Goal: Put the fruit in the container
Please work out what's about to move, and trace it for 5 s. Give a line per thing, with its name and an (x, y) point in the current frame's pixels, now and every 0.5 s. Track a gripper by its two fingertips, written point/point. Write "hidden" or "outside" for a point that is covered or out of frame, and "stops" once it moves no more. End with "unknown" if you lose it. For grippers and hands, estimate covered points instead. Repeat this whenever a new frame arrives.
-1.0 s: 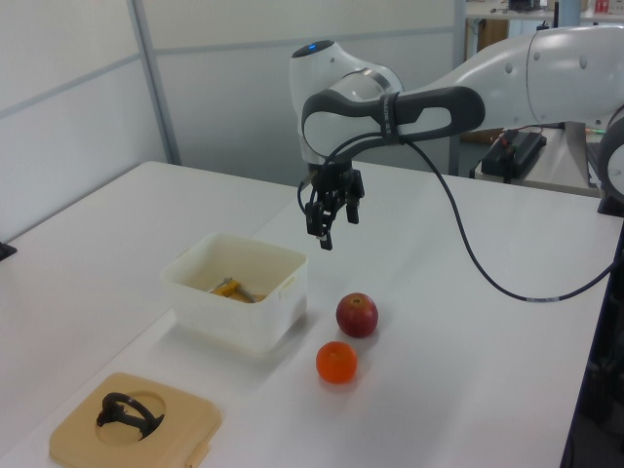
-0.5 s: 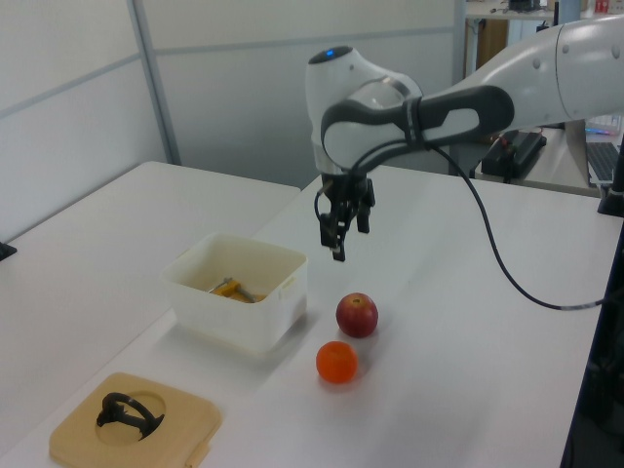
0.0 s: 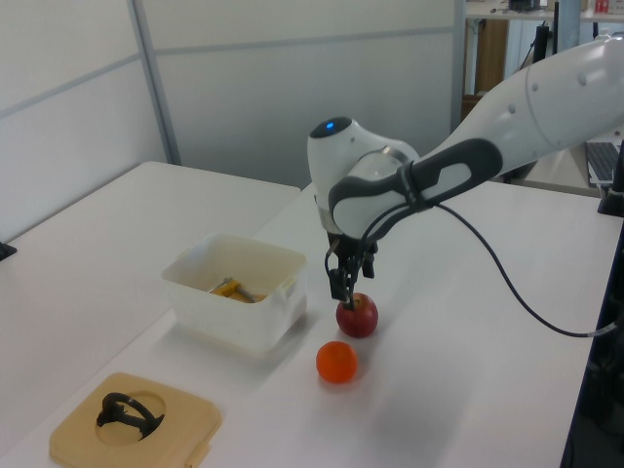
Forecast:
red apple: (357, 315) (359, 313) (329, 263) (291, 236) (275, 267) (276, 287) stops
orange: (336, 362) (336, 362) (336, 362) (336, 362) (336, 362) (336, 362) (336, 361) (336, 360) (322, 345) (290, 283) (268, 267)
gripper: (368, 278)/(350, 308) (369, 299)/(355, 329) (346, 264)/(328, 288) (302, 215)/(277, 232) (286, 242)/(258, 262) (330, 266)/(307, 291) (347, 322)/(333, 356) (353, 341)/(343, 375) (343, 339)/(335, 367) (310, 276)/(295, 299) (283, 256)/(263, 275)

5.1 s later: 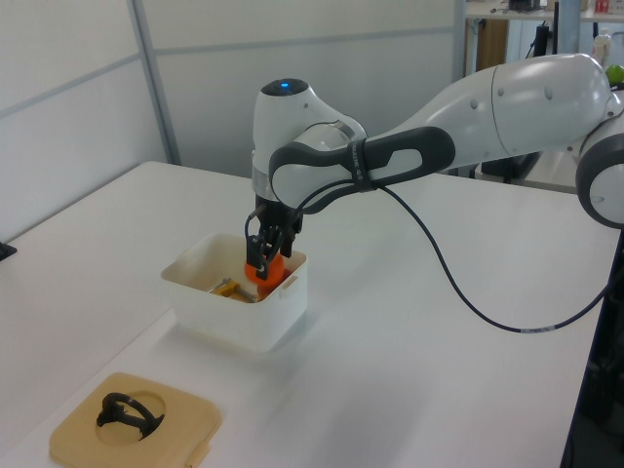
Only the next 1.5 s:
gripper: (285, 257)/(264, 277) (322, 236)/(297, 260) (345, 223)/(321, 246) (347, 220)/(324, 245)

